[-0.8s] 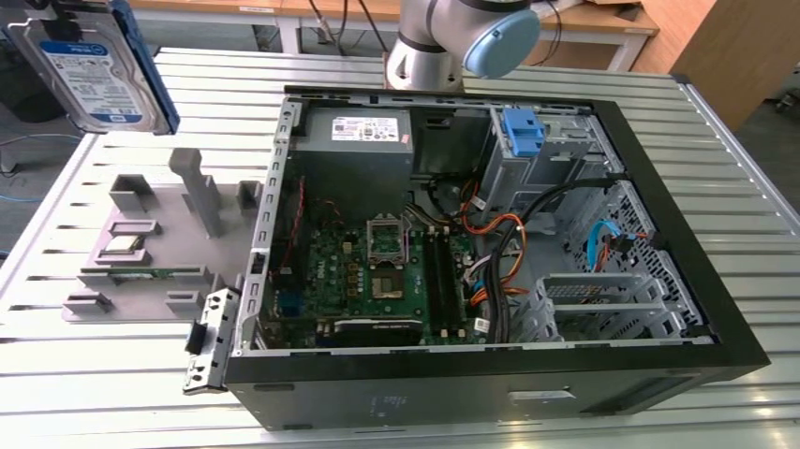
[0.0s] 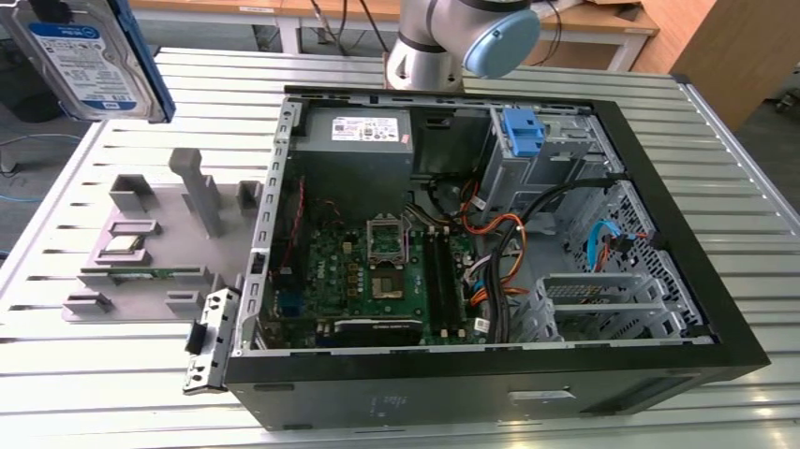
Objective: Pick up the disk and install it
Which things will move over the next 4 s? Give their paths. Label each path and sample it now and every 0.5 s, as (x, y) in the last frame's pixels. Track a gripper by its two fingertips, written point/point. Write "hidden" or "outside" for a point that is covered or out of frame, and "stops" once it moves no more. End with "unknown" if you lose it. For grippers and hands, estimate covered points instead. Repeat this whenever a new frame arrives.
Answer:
gripper: (69, 5)/(58, 21) (68, 2)/(56, 18) (67, 1)/(56, 17) outside/(54, 15) outside/(52, 11) outside/(51, 10) stops

